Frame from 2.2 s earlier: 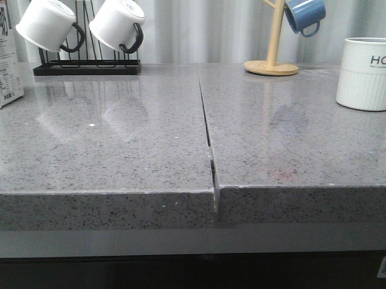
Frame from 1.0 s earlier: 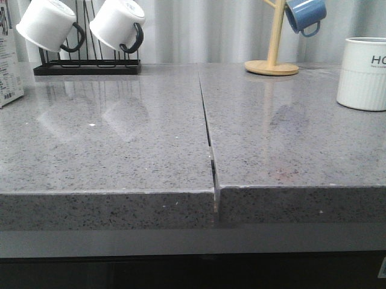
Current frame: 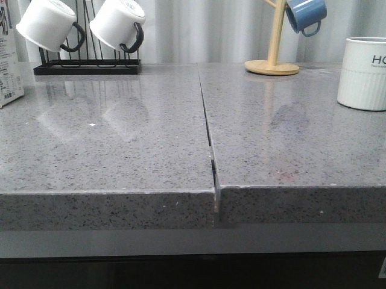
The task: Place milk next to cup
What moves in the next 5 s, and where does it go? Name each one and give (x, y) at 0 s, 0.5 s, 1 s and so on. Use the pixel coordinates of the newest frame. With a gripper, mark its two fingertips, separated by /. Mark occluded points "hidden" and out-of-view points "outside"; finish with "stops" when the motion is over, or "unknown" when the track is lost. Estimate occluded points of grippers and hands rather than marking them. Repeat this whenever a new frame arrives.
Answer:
white HOME mug: (369, 74) (369, 74) (367, 67) (334, 44) (238, 44) (220, 74) (220, 80) stops
robot's right gripper: outside outside outside (384, 42)/outside (261, 50)/(264, 50) (247, 85)/(255, 85) (257, 92)/(276, 92) (347, 57)/(347, 57) outside outside outside

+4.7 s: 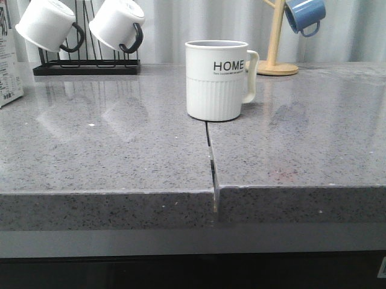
blue and white milk carton: (5, 53) (5, 53) (5, 53) (3, 51) (29, 47) (75, 41) (125, 41) (157, 53) (161, 54) stops
robot's left gripper: outside outside outside outside outside/(3, 47) (20, 4)/(52, 1) (139, 28)/(166, 23) (170, 43)/(198, 38) (159, 48)/(202, 40) (90, 14)/(98, 13) outside

